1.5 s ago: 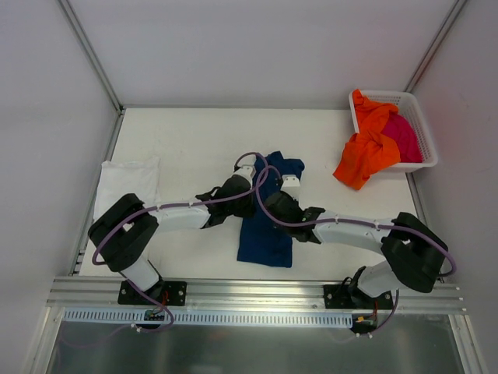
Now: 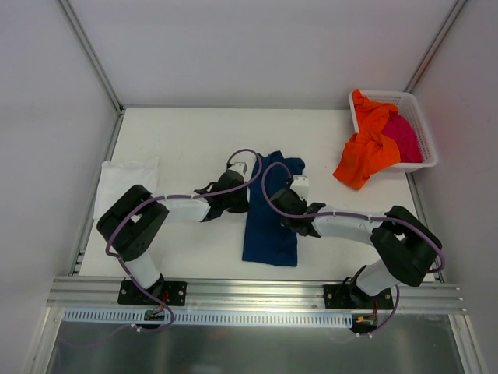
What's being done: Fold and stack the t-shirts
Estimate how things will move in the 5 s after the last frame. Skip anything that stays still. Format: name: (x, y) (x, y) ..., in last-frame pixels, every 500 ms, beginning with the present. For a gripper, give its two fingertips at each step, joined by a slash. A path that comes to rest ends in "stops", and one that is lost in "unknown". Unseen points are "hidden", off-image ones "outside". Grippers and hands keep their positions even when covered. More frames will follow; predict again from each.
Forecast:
navy blue t-shirt: (274, 210) (276, 211) (279, 212) (279, 212) (279, 212) (279, 212) (279, 212) (280, 213) (279, 220) (278, 212) (279, 201)
robot's left gripper: (248, 205)/(248, 205) (244, 205)/(245, 205) (229, 243)/(248, 245) (243, 260)/(256, 262) (256, 266)/(265, 267) (260, 263)/(271, 265) (261, 260)/(273, 263) (262, 261)/(264, 261) (258, 273)/(259, 273) (251, 245)/(252, 245) (254, 214)/(255, 215)
robot's right gripper: (290, 216)/(290, 216) (293, 216)/(307, 217) (290, 244)/(313, 244) (291, 260)/(314, 261) (291, 264)/(315, 267) (293, 261)/(315, 264) (292, 260)/(309, 263) (293, 264)/(295, 264) (283, 268)/(283, 268) (286, 254)/(286, 254) (291, 221)/(291, 221)

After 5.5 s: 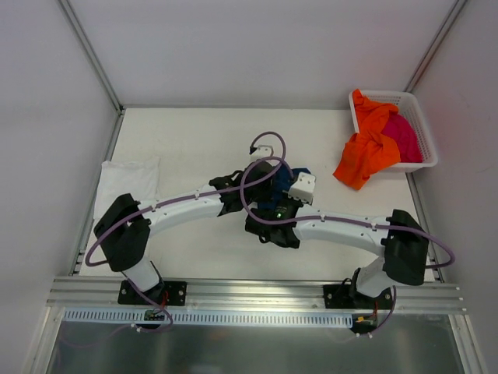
robot's left gripper: (267, 189)/(268, 190) (256, 179)/(257, 179) (259, 174)/(260, 174) (243, 158)/(264, 160) (249, 139)/(250, 139) (261, 191)/(262, 191) (269, 195)/(269, 195) (269, 199)/(269, 199) (266, 203)/(266, 204) stops
robot's right gripper: (305, 198)/(305, 198) (295, 185)/(296, 185) (297, 177)/(298, 177) (300, 167)/(324, 169) (314, 138)/(321, 139) (294, 184)/(294, 184) (284, 185)/(284, 185) (277, 172)/(277, 172) (283, 156)/(283, 156) (294, 151)/(294, 151) (297, 150)/(297, 150)

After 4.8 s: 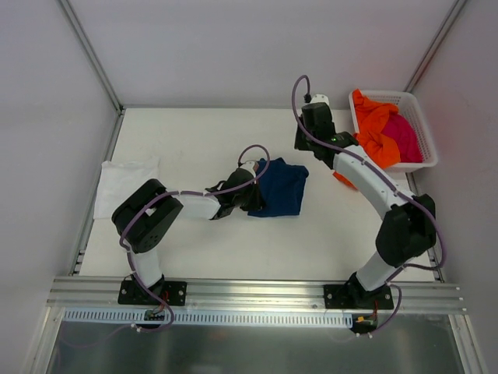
robot's left gripper: (265, 204)/(265, 204) (263, 206)/(264, 206) (261, 208)/(261, 208) (249, 217)/(250, 217) (258, 193)/(258, 193) (268, 171)/(269, 171) (269, 168)/(270, 168) (267, 164)/(268, 164) (264, 165)/(264, 165) (251, 164)/(252, 164) (258, 156)/(258, 156)
robot's right gripper: (300, 140)/(300, 140) (292, 174)/(292, 174) (300, 181)/(300, 181) (310, 175)/(310, 175) (309, 167)/(309, 167) (290, 174)/(290, 174) (285, 178)/(285, 178) (282, 169)/(282, 169) (286, 172)/(286, 172) (297, 174)/(297, 174) (297, 174)/(297, 174)

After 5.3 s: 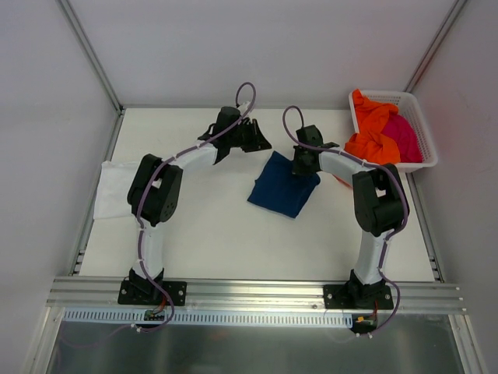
navy blue t-shirt: (283, 185) (283, 185) (283, 186) (288, 187) (293, 188) (296, 188) (282, 179) (276, 181) stops
robot's left gripper: (271, 146)/(271, 146) (284, 162)/(285, 162) (284, 166)/(284, 166) (269, 167)/(270, 167) (259, 169)/(260, 169) (235, 172)/(236, 172) (215, 191)/(215, 191) (212, 193)/(214, 192) (224, 179)/(244, 178) (247, 200)/(260, 198) (243, 190)/(258, 188)
robot's right gripper: (296, 174)/(296, 174) (296, 174)/(296, 174) (297, 175)/(297, 175) (304, 180)/(304, 180) (316, 186)/(316, 186) (313, 182)/(313, 182) (289, 168)/(289, 168) (277, 168)/(284, 168) (308, 138)/(339, 138) (296, 199)/(321, 201) (292, 198)/(315, 202)

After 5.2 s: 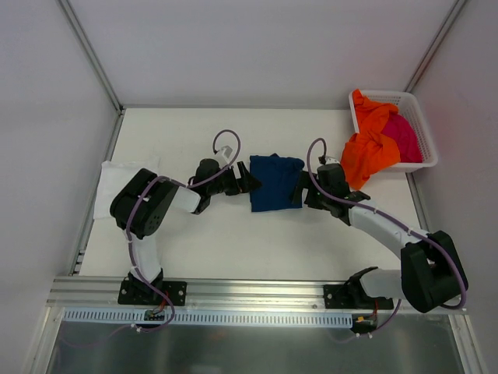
navy blue t-shirt: (275, 183) (275, 183) (278, 184) (289, 188) (293, 189) (282, 191) (239, 192) (200, 193) (179, 191) (171, 170) (157, 169)
robot's left gripper: (246, 186)/(261, 183) (251, 181)/(264, 179) (259, 182)/(271, 179) (272, 187)/(283, 185) (279, 188)/(280, 188) (268, 190)/(269, 189) (223, 191)/(224, 190) (181, 196)/(183, 195) (160, 190)/(161, 189) (162, 164)/(164, 164) (155, 157)/(156, 156)

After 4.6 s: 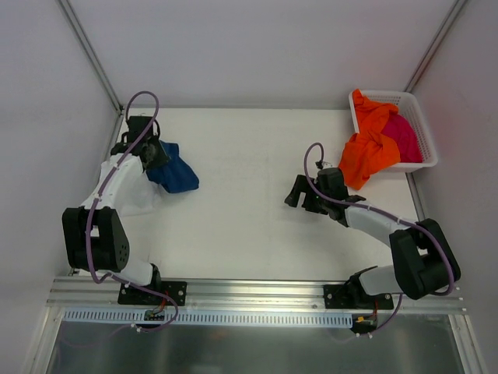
navy blue t-shirt: (169, 168) (155, 169) (140, 171) (144, 161) (134, 165) (126, 173) (121, 183) (117, 187) (113, 192) (111, 195) (110, 195)
robot's left gripper: (162, 162)/(163, 161) (151, 159)/(152, 159) (128, 168)/(129, 167) (133, 155)/(135, 154) (124, 158)/(125, 157) (110, 166)/(112, 165) (103, 178)/(105, 176) (85, 192)/(98, 181) (93, 169)/(99, 163) (118, 172)/(121, 169) (106, 176)/(108, 173)
robot's right gripper: (286, 200)/(307, 205) (285, 200)/(306, 205) (285, 201)/(306, 205) (285, 198)/(306, 202) (288, 201)/(309, 204) (289, 203)/(309, 207) (289, 204)/(310, 208) (291, 205)/(312, 209) (291, 206)/(312, 210) (289, 208)/(310, 212) (289, 210)/(310, 214)

